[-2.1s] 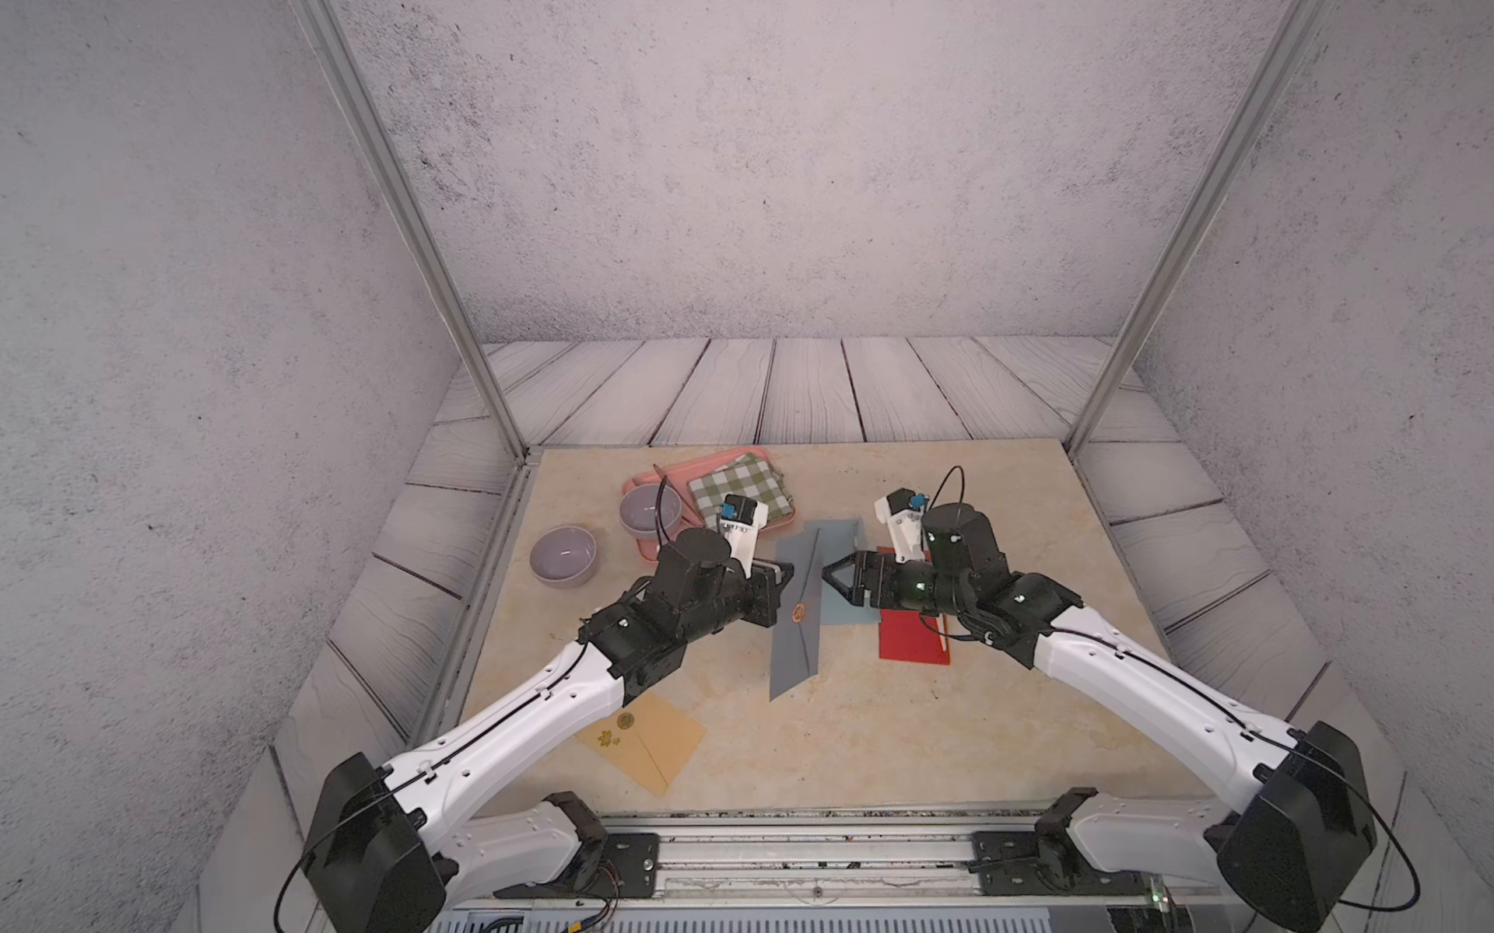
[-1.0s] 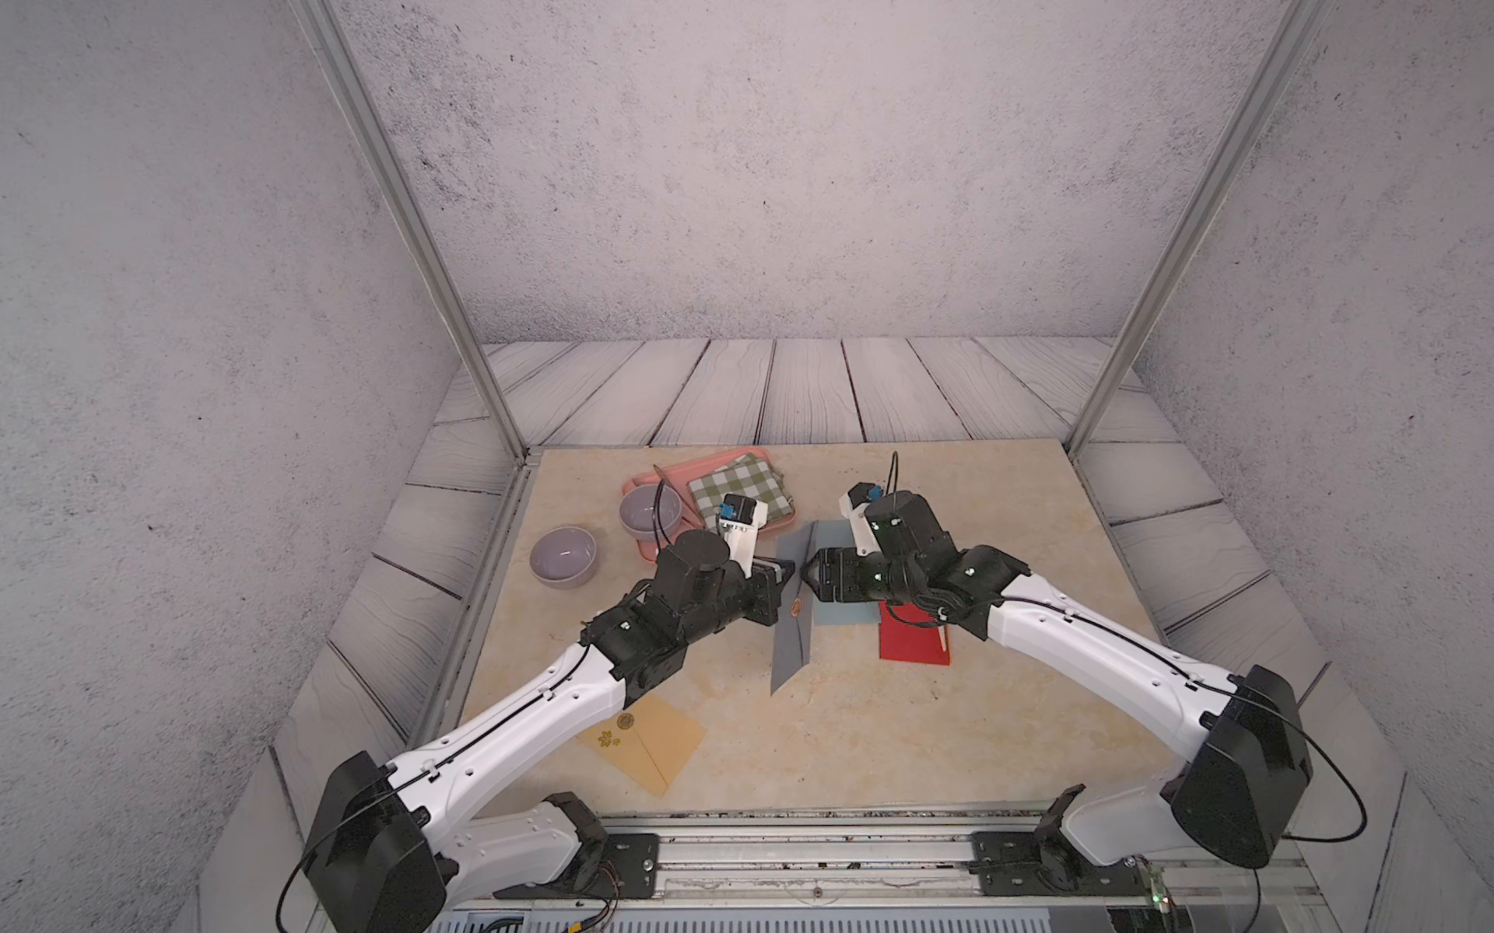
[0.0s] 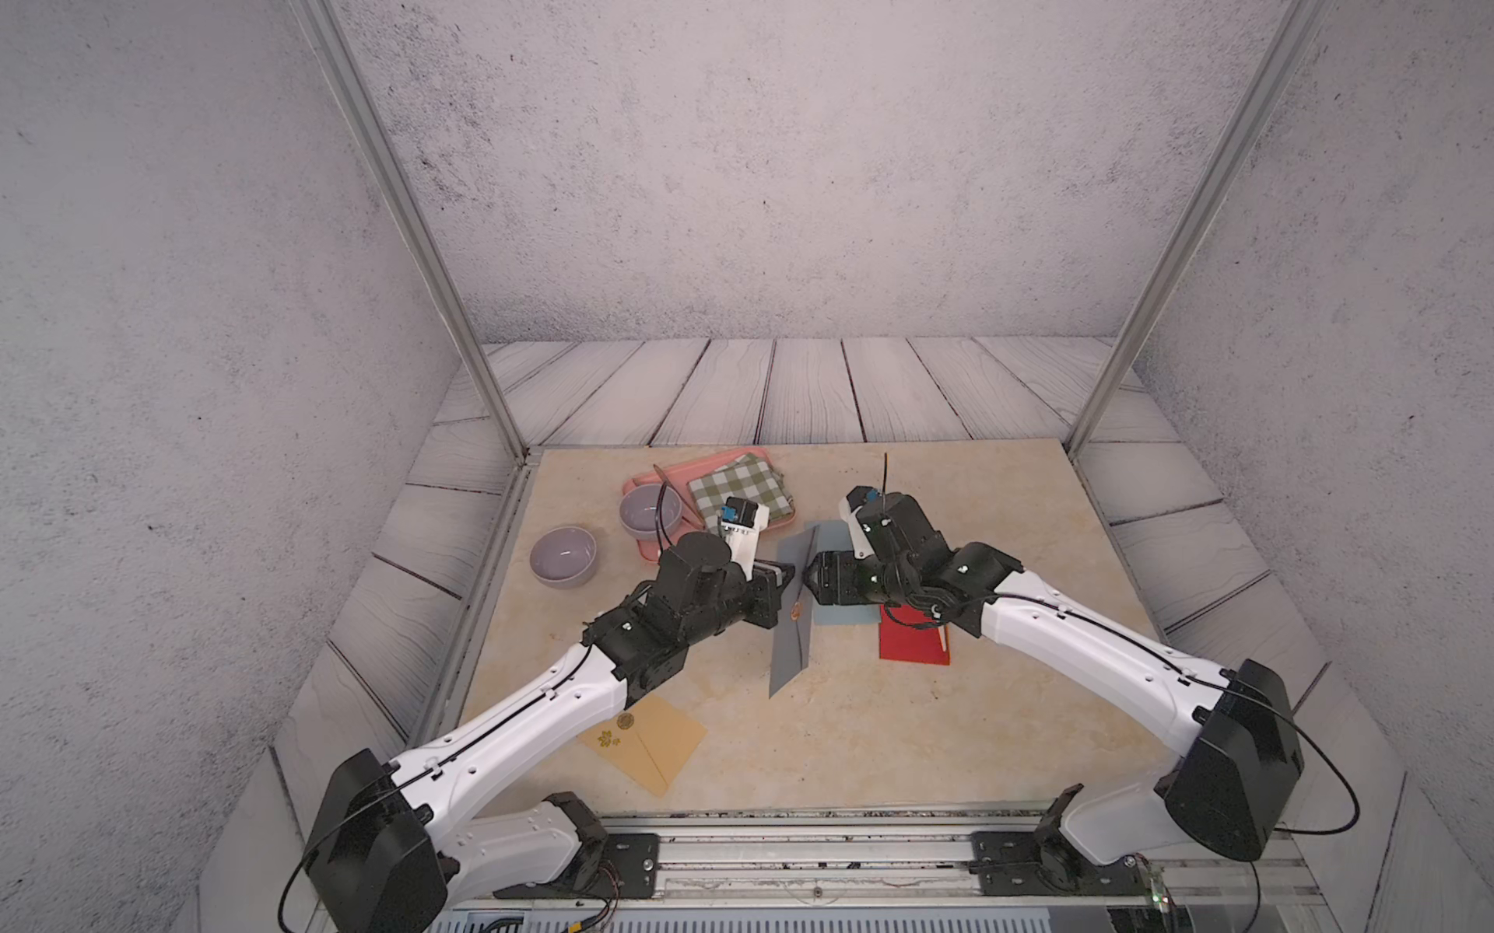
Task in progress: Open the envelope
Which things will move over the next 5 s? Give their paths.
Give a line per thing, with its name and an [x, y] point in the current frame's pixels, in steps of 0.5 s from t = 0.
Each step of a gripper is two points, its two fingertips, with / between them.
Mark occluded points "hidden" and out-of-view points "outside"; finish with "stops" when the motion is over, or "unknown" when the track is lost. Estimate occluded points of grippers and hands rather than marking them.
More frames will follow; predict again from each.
grey envelope: [791, 609] [794, 609] [796, 606] [803, 606] [792, 596] [780, 586] stops
robot's left gripper: [792, 569]/[792, 569] [792, 569]/[793, 570] [793, 569]/[794, 569] [793, 569]/[793, 569] [761, 558]/[761, 558] [740, 543]/[740, 542] [746, 543]/[746, 543] [746, 544]/[746, 543] [744, 543]/[744, 543] [716, 573]/[734, 553] [668, 609]/[698, 586]
robot's right gripper: [806, 575]/[849, 574] [810, 575]/[853, 574] [815, 574]/[858, 574] [825, 577]/[869, 576] [832, 595]/[878, 589] [818, 603]/[853, 591] [818, 595]/[838, 589] [827, 592]/[837, 590] [833, 585]/[834, 585] [829, 591]/[830, 590] [808, 581]/[809, 581]

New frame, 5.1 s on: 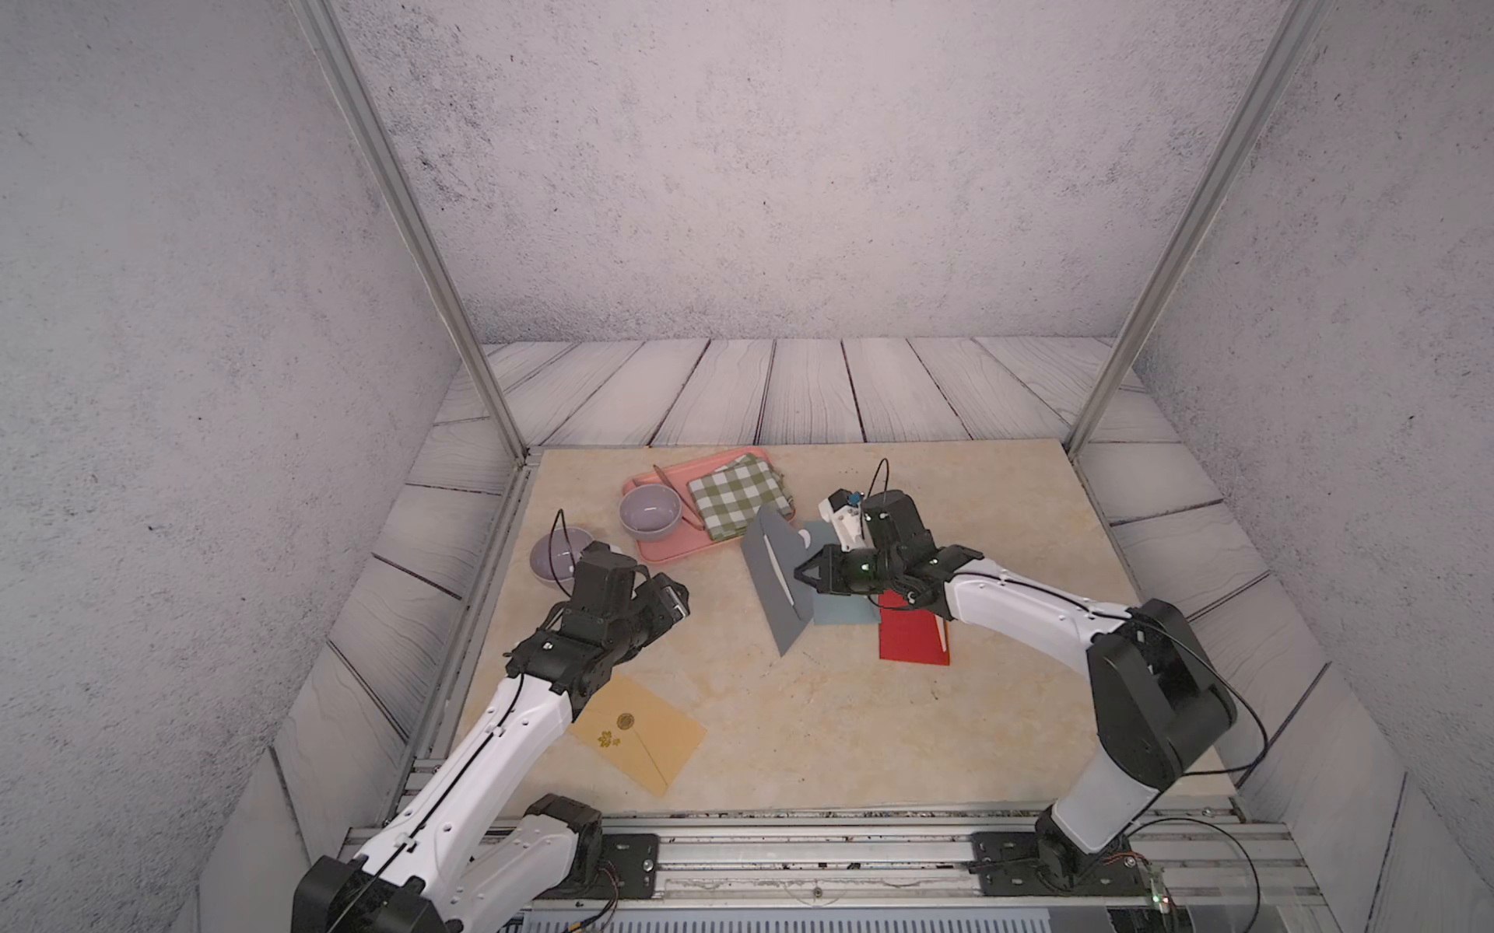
grey envelope: [780, 578] [759, 594] stops
robot's left gripper: [652, 614]/[684, 591] [631, 636]/[665, 611] [627, 640]/[662, 614] [615, 659]/[651, 626] [580, 731]/[614, 679] [567, 750]/[598, 694] [577, 721]/[604, 668] [627, 680]/[655, 635] [702, 650]/[729, 616] [643, 682]/[682, 645] [583, 753]/[629, 699]
robot's right gripper: [796, 573]/[797, 573] [792, 591]/[793, 591] [794, 605]/[808, 608] [774, 599]/[796, 596] [718, 650]/[744, 634] [690, 699]/[716, 676] [676, 703]/[701, 680] [684, 703]/[708, 679] [748, 683]/[778, 663] [730, 662]/[759, 643] [697, 674]/[725, 656]

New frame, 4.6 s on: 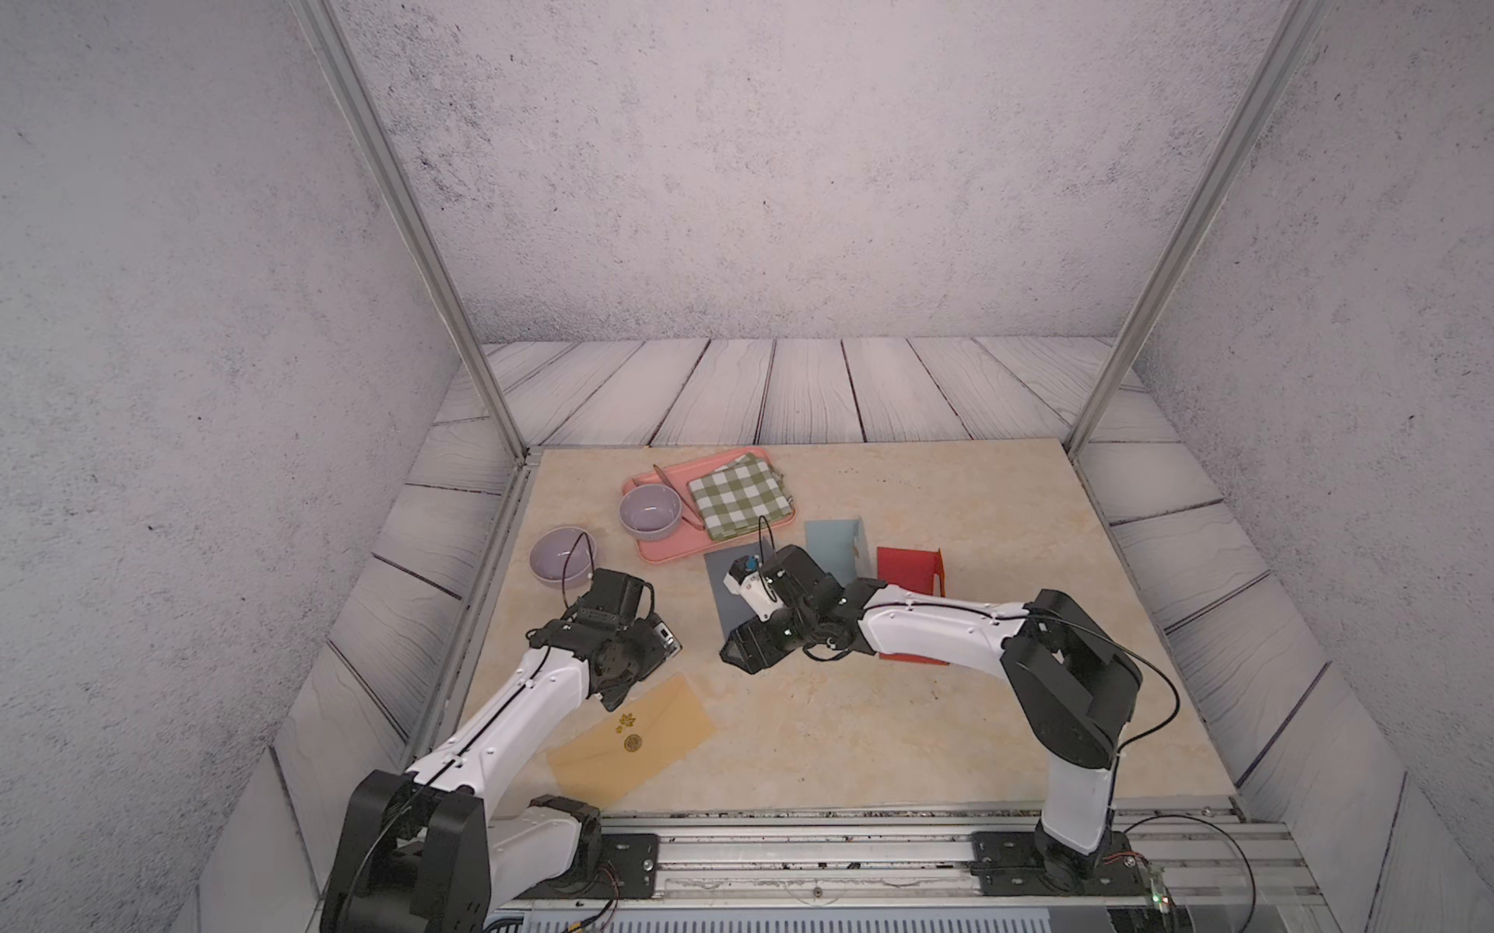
yellow envelope: [630, 742] [633, 744] [670, 709] [702, 680] [701, 684] [699, 689] [696, 694] stops
robot's left gripper: [630, 684]/[671, 647] [584, 758]/[629, 703] [620, 726]/[665, 680] [667, 682]/[712, 648] [638, 702]/[687, 663] [626, 729]/[673, 684] [632, 723]/[679, 680] [632, 708]/[681, 671] [633, 687]/[680, 652] [644, 662]/[688, 626] [653, 667]/[693, 629]
robot's right gripper: [721, 658]/[750, 639] [698, 678]/[725, 660] [711, 686]/[739, 666] [734, 657]/[764, 639] [707, 647]/[736, 630] [722, 706]/[746, 685] [786, 644]/[819, 629] [790, 613]/[826, 607] [780, 640]/[814, 633] [750, 667]/[782, 650] [725, 676]/[752, 662]

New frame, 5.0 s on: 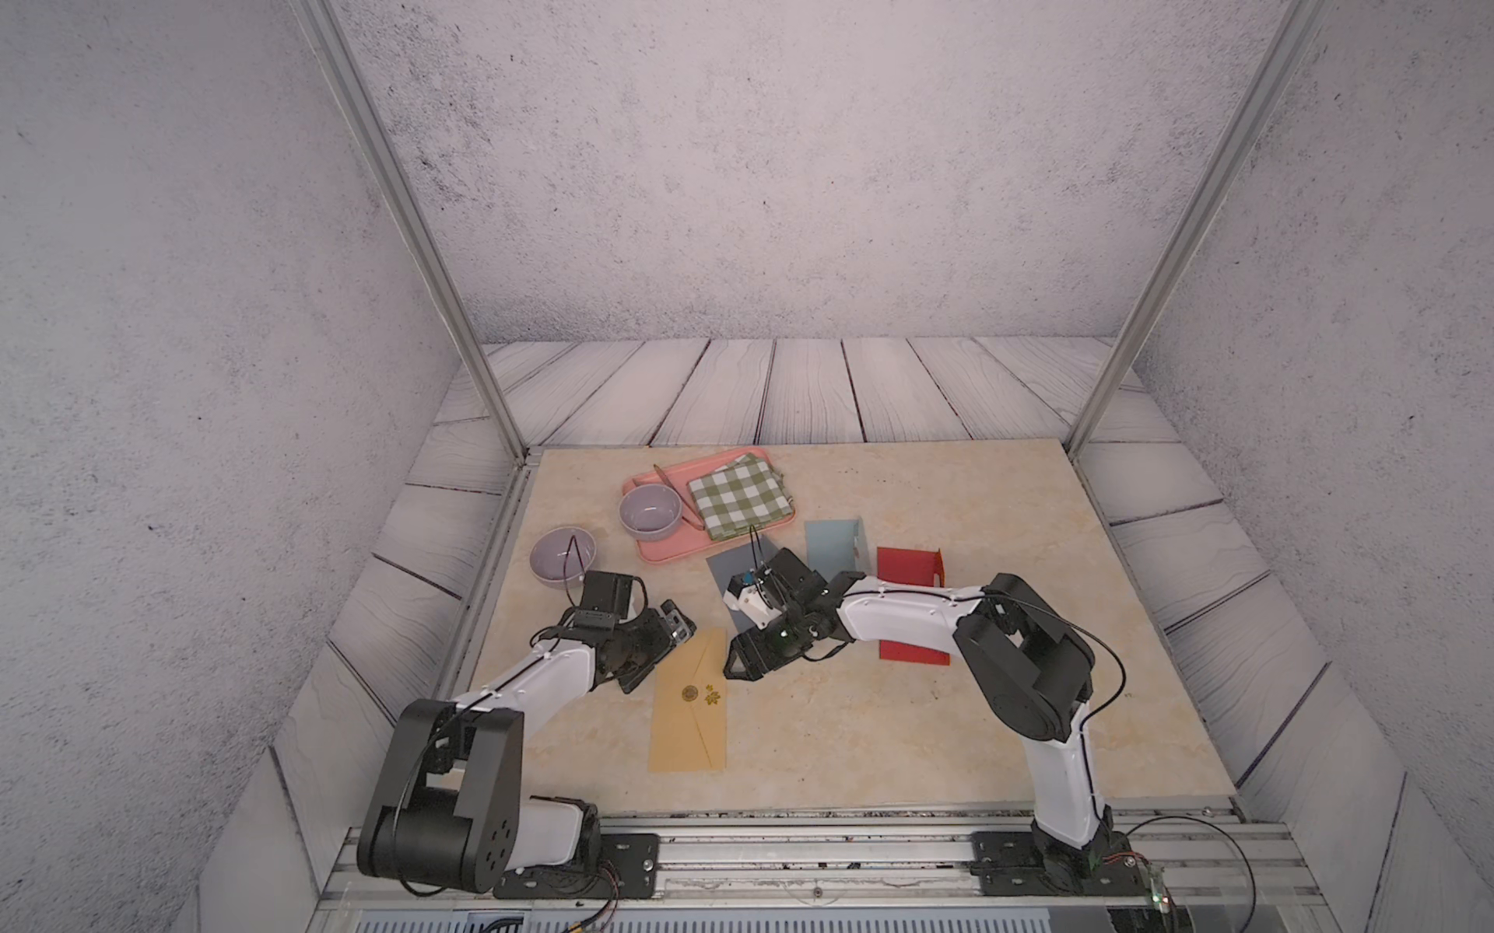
robot's left gripper: [653, 667]/[693, 629] [651, 680]/[686, 646] [651, 680]/[684, 648] [657, 683]/[685, 652] [661, 694]/[688, 662] [662, 710]/[691, 678] [671, 721]/[699, 692] stops
robot's right gripper: [725, 676]/[752, 662] [713, 662]/[739, 655] [706, 674]/[732, 664] [698, 662]/[725, 657] [715, 671]/[743, 666] [732, 710]/[758, 708] [731, 713]/[757, 717] [726, 710]/[750, 714] [734, 710]/[749, 711] stops

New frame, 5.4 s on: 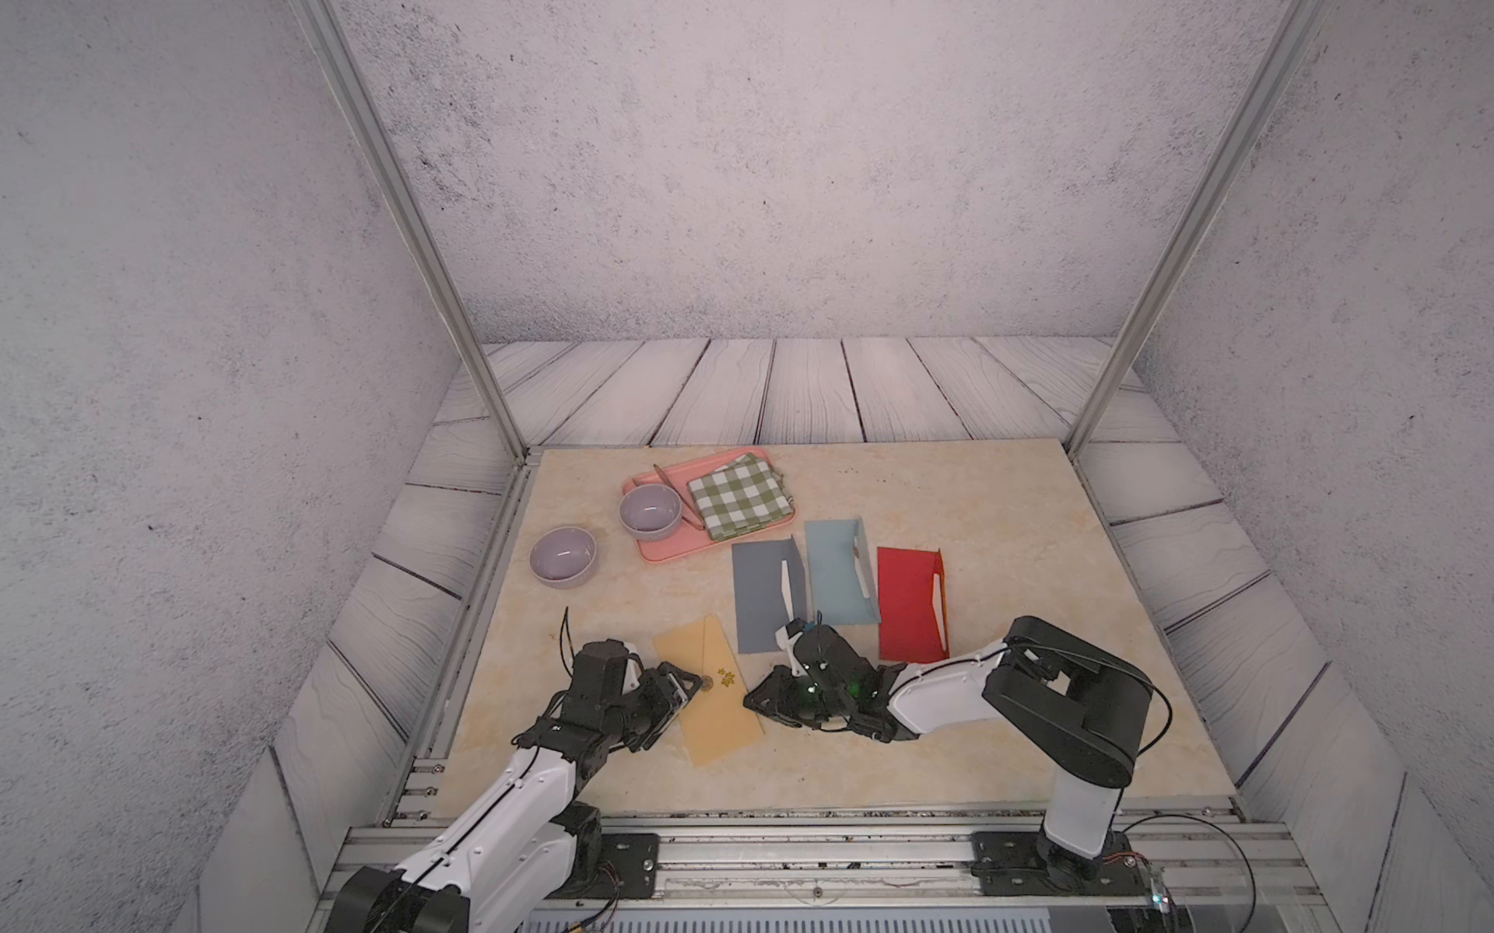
yellow envelope: [707, 688] [707, 688] [704, 688] [700, 685] [706, 676] [736, 640] [767, 573] [766, 561] [767, 563] [772, 576] [778, 592]
robot's left gripper: [676, 715]/[700, 686] [675, 714]/[699, 685] [672, 715]/[699, 684] [670, 718]/[698, 688] [674, 716]/[701, 687] [670, 682]/[700, 651] [712, 544]/[734, 526] [735, 517]/[744, 508] [739, 512]/[744, 509] [742, 512]/[743, 511] [767, 541]/[767, 541]
robot's right gripper: [743, 704]/[749, 707] [740, 706]/[747, 709] [745, 709]/[746, 709] [735, 704]/[737, 704] [726, 703]/[726, 703] [763, 658]/[764, 657] [799, 606]/[799, 606] [806, 589]/[806, 589] [805, 594]/[806, 593] [827, 591]/[843, 587] [887, 561]/[925, 565]

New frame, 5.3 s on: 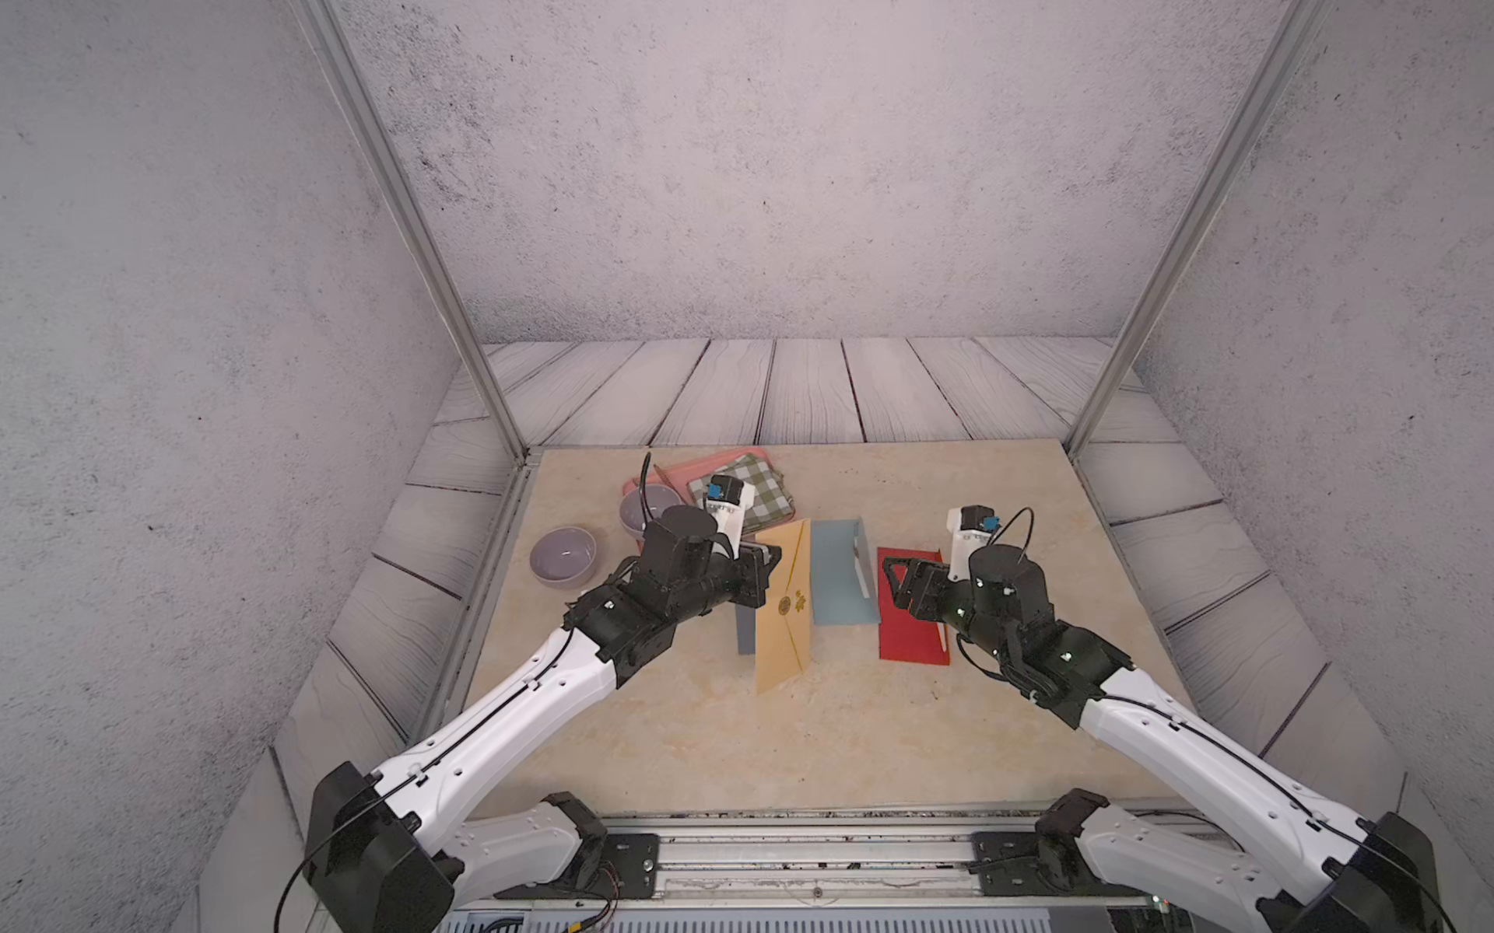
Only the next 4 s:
yellow envelope: [782, 602] [758, 608] [748, 617] [741, 628] stops
robot's left gripper: [777, 551]/[778, 551] [753, 563]/[753, 563] [743, 573]/[743, 573] [737, 583]/[738, 584] stops
robot's right gripper: [887, 561]/[924, 568] [873, 561]/[910, 570] [858, 555]/[891, 563] [847, 552]/[877, 563] [828, 554]/[859, 563] [828, 554]/[860, 563] [826, 557]/[859, 566] [819, 556]/[852, 565] [787, 566]/[820, 571]

